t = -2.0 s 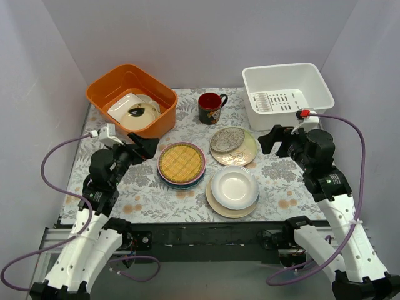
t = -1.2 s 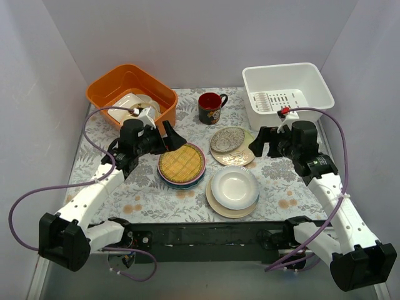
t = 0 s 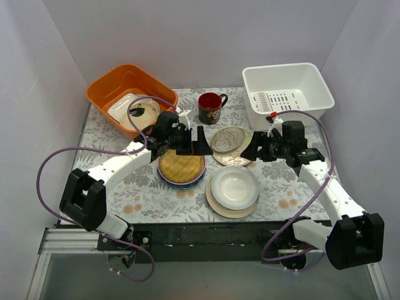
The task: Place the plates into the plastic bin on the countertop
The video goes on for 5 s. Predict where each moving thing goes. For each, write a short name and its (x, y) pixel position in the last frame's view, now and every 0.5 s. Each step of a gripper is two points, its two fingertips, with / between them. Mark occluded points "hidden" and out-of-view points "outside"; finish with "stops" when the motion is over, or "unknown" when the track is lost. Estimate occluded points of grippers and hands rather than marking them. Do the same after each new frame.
white deep plate: (235, 187) (235, 187) (235, 187) (235, 187) (235, 188) (234, 188) (233, 189) (233, 188) (233, 185) (232, 176) (230, 165)
robot's left gripper: (196, 152)/(212, 152) (203, 165)/(219, 165) (203, 168)/(219, 169) (205, 172)/(221, 172) (207, 175)/(222, 175) (208, 180)/(224, 180) (208, 181)/(224, 181) (208, 181)/(224, 181) (205, 171)/(222, 173) (197, 156)/(216, 158) (187, 152)/(208, 152)
robot's right gripper: (241, 154)/(254, 155) (249, 172)/(261, 173) (253, 182)/(259, 183) (251, 187)/(257, 189) (248, 190)/(252, 192) (246, 191)/(248, 191) (246, 191)/(247, 191) (246, 190)/(247, 191) (246, 185)/(248, 186) (245, 175)/(246, 175) (243, 166)/(244, 167)

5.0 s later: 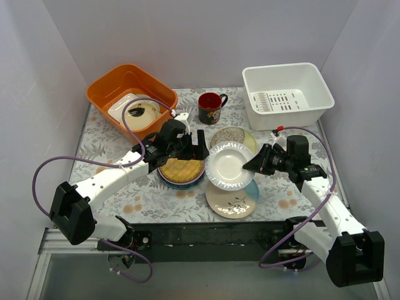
white deep plate: (230, 166) (229, 157) (228, 144) (231, 125) (242, 101) (254, 91) (268, 81) (273, 82) (271, 93) (273, 88) (276, 84)
robot's left gripper: (187, 152)/(208, 152) (187, 149)/(208, 150) (189, 146)/(209, 147) (191, 149)/(211, 150) (195, 150)/(214, 151) (197, 150)/(216, 151) (198, 150)/(217, 151) stops
robot's right gripper: (243, 166)/(244, 167) (242, 158)/(243, 158) (240, 143)/(241, 144) (244, 124)/(246, 125) (256, 103)/(257, 104) (267, 94)/(268, 95) (282, 86)/(283, 88) (285, 86)/(286, 87) (282, 98)/(284, 99) (286, 92)/(287, 93) (288, 88)/(289, 89)

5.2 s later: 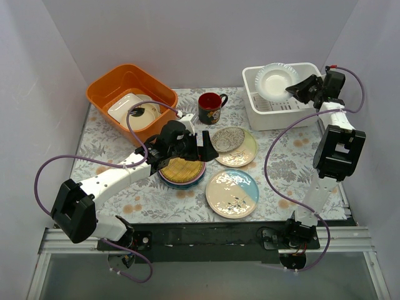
white deep plate: (277, 82) (278, 81) (275, 82) (272, 92) (269, 99) stops
robot's left gripper: (200, 153)/(218, 154) (200, 153)/(218, 155) (200, 153)/(218, 155) (200, 154)/(218, 155) (199, 154)/(218, 156) (198, 156)/(217, 158) (197, 157)/(216, 159) (196, 159)/(215, 160) (197, 164)/(216, 164) (198, 167)/(217, 166) (199, 169)/(217, 168)
robot's right gripper: (288, 89)/(288, 90) (289, 88)/(290, 89) (286, 88)/(287, 89) (282, 97)/(283, 98) (282, 99)/(287, 105) (286, 88)/(298, 98) (286, 86)/(298, 96) (291, 69)/(303, 77) (270, 82)/(283, 86) (255, 115)/(269, 118) (253, 146)/(266, 149)

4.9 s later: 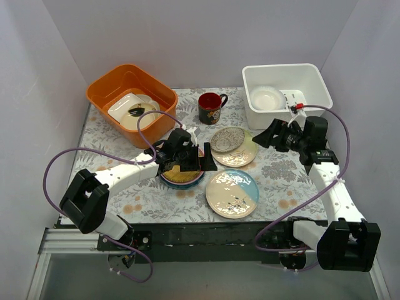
robot's left gripper: (198, 169)/(217, 168) (199, 170)/(217, 170) (201, 174)/(218, 173) (200, 180)/(217, 180) (201, 182)/(218, 182) (204, 188)/(221, 188) (205, 190)/(222, 191) (205, 192)/(223, 193) (206, 192)/(223, 192) (205, 193)/(222, 193) (209, 191)/(226, 191)
robot's right gripper: (253, 138)/(266, 141) (252, 166)/(265, 169) (252, 180)/(264, 185) (252, 188)/(263, 193) (252, 188)/(261, 193) (252, 193)/(256, 195) (252, 191)/(253, 192) (252, 188)/(253, 188) (250, 187)/(254, 189) (248, 185)/(251, 186) (244, 189)/(245, 190)

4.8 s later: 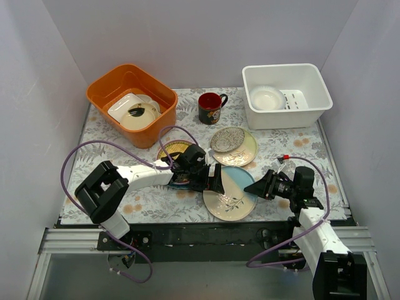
cream and blue plate: (231, 193) (232, 193) (233, 193) (233, 190) (233, 183) (233, 178) (233, 176) (234, 169) (236, 150) (237, 133) (246, 116)
robot's left gripper: (207, 192)/(224, 192) (210, 190)/(227, 191) (210, 190)/(228, 191) (210, 188)/(228, 189) (209, 179)/(228, 182) (207, 167)/(227, 170) (198, 159)/(220, 162) (192, 154)/(214, 156) (194, 154)/(216, 157) (195, 156)/(217, 159) (196, 158)/(217, 162)
robot's right gripper: (244, 188)/(246, 190) (244, 189)/(245, 189) (244, 189)/(245, 189) (245, 187)/(246, 187) (245, 181)/(246, 181) (245, 175)/(246, 175) (245, 172)/(246, 172) (245, 164)/(246, 164) (246, 145)/(247, 145) (247, 128)/(248, 128) (257, 111)/(258, 112)

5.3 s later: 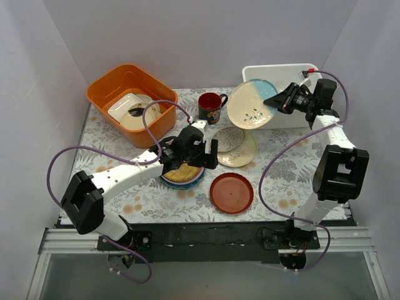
cream and blue plate: (253, 104) (262, 94) (270, 88) (273, 84) (275, 84) (277, 85) (275, 91) (274, 93) (274, 94) (274, 96) (274, 98)
robot's left gripper: (196, 158)/(217, 162) (194, 160)/(215, 163) (191, 162)/(213, 166) (191, 165)/(212, 169) (191, 167)/(212, 171) (191, 168)/(212, 172) (191, 170)/(212, 174) (190, 172)/(211, 175) stops
robot's right gripper: (264, 101)/(265, 102) (274, 92)/(274, 93) (282, 86)/(282, 88) (285, 83)/(285, 85) (285, 83)/(286, 85) (286, 85)/(287, 86) (285, 89)/(287, 90) (282, 92)/(283, 93) (282, 94)/(283, 96) (282, 96)/(285, 101) (281, 97)/(290, 108)

